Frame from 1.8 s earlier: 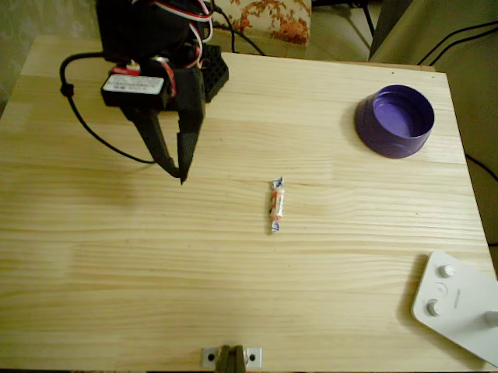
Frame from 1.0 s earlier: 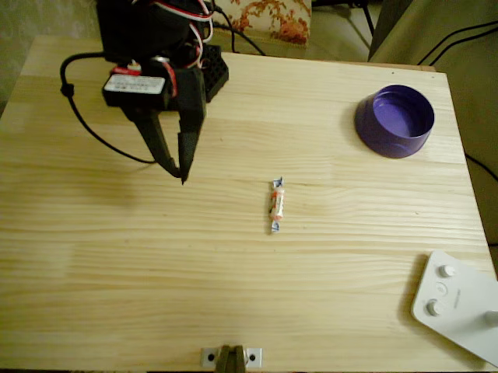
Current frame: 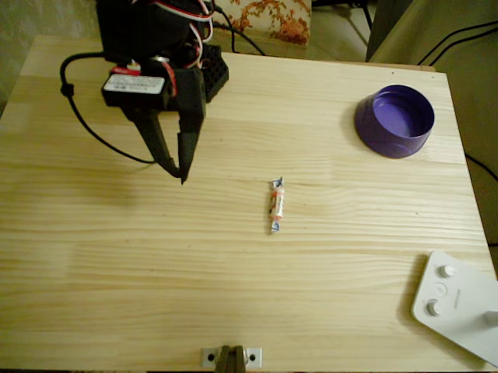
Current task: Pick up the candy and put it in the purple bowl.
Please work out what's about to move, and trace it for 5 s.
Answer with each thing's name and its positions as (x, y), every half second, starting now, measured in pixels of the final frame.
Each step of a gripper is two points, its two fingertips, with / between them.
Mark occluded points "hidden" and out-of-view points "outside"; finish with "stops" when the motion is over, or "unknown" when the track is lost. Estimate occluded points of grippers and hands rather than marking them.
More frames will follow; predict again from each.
gripper: (185, 184)/(185, 184) (185, 184)/(185, 184) (186, 184)/(186, 184) (187, 183)/(187, 183) (208, 177)/(208, 177) (274, 147)/(274, 147) (308, 168)/(308, 168) (300, 178)/(258, 176) (313, 190)/(264, 187) (307, 202)/(259, 196) (296, 204)/(251, 196)

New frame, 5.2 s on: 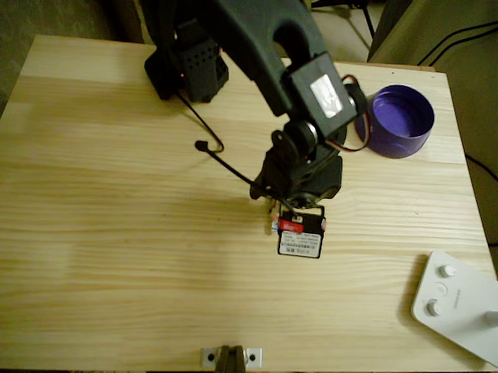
wrapped candy: (278, 204) (279, 205) (277, 205) (275, 205) hidden hidden hidden (387, 64) hidden (473, 22) (458, 65)
gripper: (295, 204)/(251, 196) (297, 204)/(254, 197) (287, 211)/(255, 204) (277, 212)/(251, 206) (274, 212)/(265, 210) (269, 216)/(259, 213) (301, 206)/(287, 206) (396, 81)/(377, 92) outside outside/(496, 16) (464, 64)/(462, 73)

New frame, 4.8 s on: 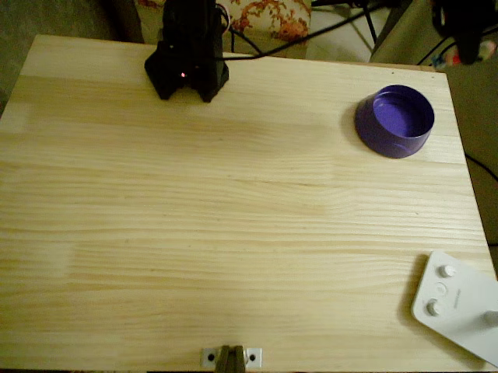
wrapped candy: (469, 54) (440, 83) (419, 98) (398, 112) stops
gripper: (479, 43)/(477, 53) (443, 79)/(441, 87) (416, 95)/(414, 102) (413, 95)/(407, 121) (417, 93)/(417, 95) (436, 91)/(436, 91) (306, 148)/(306, 148) (184, 164)/(184, 164) (167, 180)/(167, 180) (174, 184)/(174, 184) (174, 184)/(174, 184)

